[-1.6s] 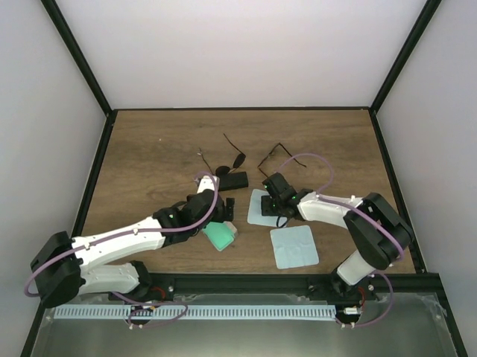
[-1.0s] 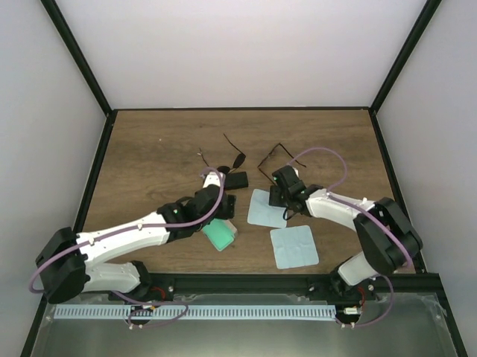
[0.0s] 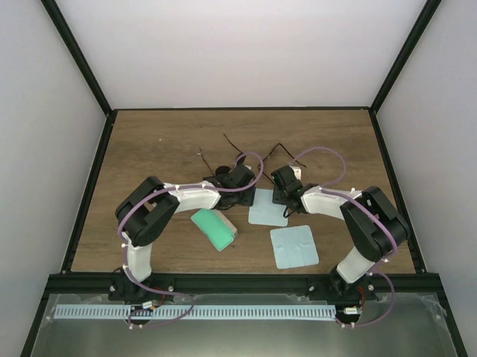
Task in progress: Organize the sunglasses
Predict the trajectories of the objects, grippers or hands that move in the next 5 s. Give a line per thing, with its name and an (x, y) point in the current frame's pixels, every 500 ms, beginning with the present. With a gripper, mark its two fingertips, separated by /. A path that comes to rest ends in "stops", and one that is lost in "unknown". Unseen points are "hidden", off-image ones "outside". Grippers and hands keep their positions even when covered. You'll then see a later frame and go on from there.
dark-framed rectangular sunglasses: (279, 158) (279, 158) (279, 158) (279, 158) (280, 157) (292, 163) (296, 165) stops
left gripper: (254, 190)/(251, 205) (255, 190)/(253, 200) (256, 189)/(254, 195) (256, 191)/(255, 195) (256, 191)/(256, 195) (257, 191)/(256, 195) (257, 191)/(256, 195) (258, 191)/(258, 194) (258, 191)/(258, 195) (259, 193)/(258, 197) (260, 196)/(258, 201)

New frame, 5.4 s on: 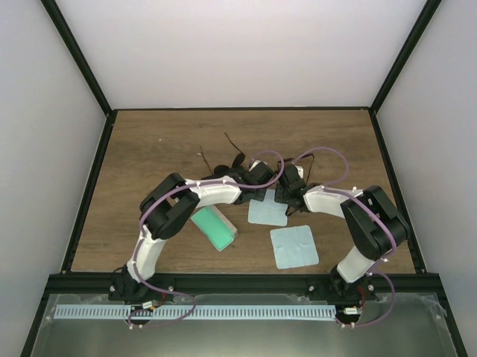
dark-framed rectangular sunglasses: (296, 165) (302, 169) (306, 172) stops
left gripper: (262, 196)/(260, 199) (261, 197)/(260, 201) (261, 198)/(259, 202) (257, 202)/(256, 206) stops
right gripper: (277, 196)/(277, 202) (277, 197)/(277, 202) (277, 197)/(276, 202) (276, 196)/(275, 201) (272, 193)/(271, 198) (270, 192)/(269, 197) (269, 191)/(268, 196) (268, 192)/(268, 196) (270, 193)/(269, 198) stops

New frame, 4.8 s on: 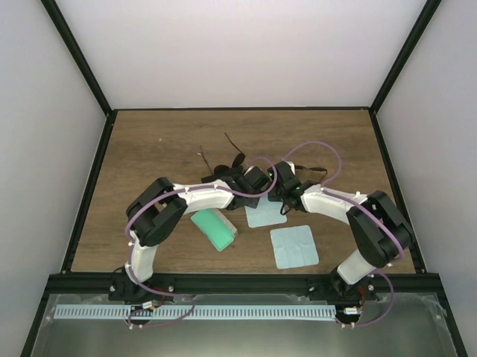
left gripper: (256, 202)/(254, 207) (255, 203)/(254, 207) (256, 205)/(255, 210) (255, 213)/(254, 217) (256, 216)/(254, 221) (256, 220)/(254, 224) (256, 224)/(254, 228) stops
right gripper: (271, 195)/(270, 200) (271, 197)/(270, 202) (272, 201)/(271, 206) (275, 206)/(274, 211) (276, 210)/(276, 215) (277, 213)/(277, 218) (278, 215)/(278, 219) (278, 214)/(278, 219) (276, 214)/(276, 219) (272, 215)/(272, 221) (269, 217)/(269, 223)

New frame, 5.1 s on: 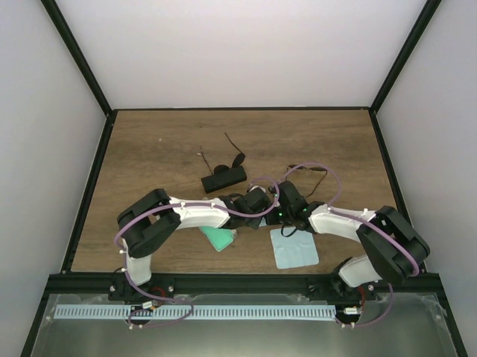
left gripper: (256, 224)/(255, 228) (256, 224)/(255, 228) (256, 224)/(255, 228) (256, 223)/(255, 227) (258, 222)/(256, 226) (256, 221)/(254, 225) (260, 198)/(253, 215) (223, 191)/(220, 210) (199, 187)/(199, 206) stops
right gripper: (268, 218)/(268, 224) (270, 221)/(271, 227) (269, 219)/(270, 225) (266, 221)/(268, 227) (267, 219)/(270, 228) (267, 206)/(269, 219) (269, 196)/(270, 214) (252, 230)/(254, 247) (230, 253)/(234, 271) (210, 251)/(215, 269) (208, 241)/(213, 258)

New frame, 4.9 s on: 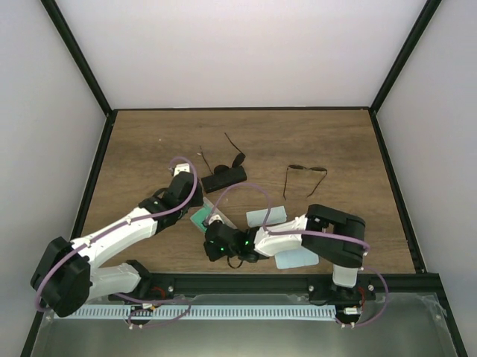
green-lined open glasses case: (214, 224) (218, 214) (217, 210) (216, 206) (216, 202) (217, 199) stops
left gripper: (200, 188)/(200, 205) (201, 188)/(201, 205) (196, 186)/(198, 204) (191, 184)/(194, 203) (186, 182)/(191, 202) (186, 181)/(191, 202) (195, 183)/(199, 203) (209, 185)/(211, 206) (241, 193)/(237, 214) (251, 203)/(248, 222) (256, 207)/(251, 222)
right gripper: (206, 242)/(211, 260) (220, 231)/(224, 248) (221, 229)/(225, 246) (222, 227)/(226, 244) (222, 223)/(226, 240) (220, 212)/(224, 229) (238, 203)/(243, 224) (259, 193)/(263, 218) (282, 180)/(282, 200) (276, 190)/(276, 206) (276, 190)/(276, 207)

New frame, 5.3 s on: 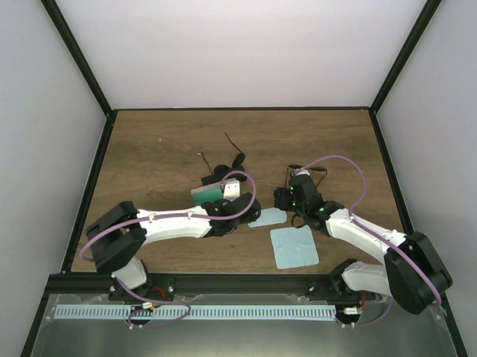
left gripper: (259, 209)/(252, 222) (268, 213)/(263, 226) (273, 214)/(268, 227) (272, 216)/(268, 226) (272, 216)/(268, 226) (272, 217)/(268, 226) (271, 217)/(268, 226) stops
right gripper: (276, 190)/(276, 207) (276, 190)/(276, 208) (276, 190)/(276, 208) (276, 190)/(276, 208) (276, 192)/(276, 209) (276, 194)/(276, 211) (276, 196)/(276, 213) (277, 202)/(277, 218) (276, 206)/(276, 222) stops

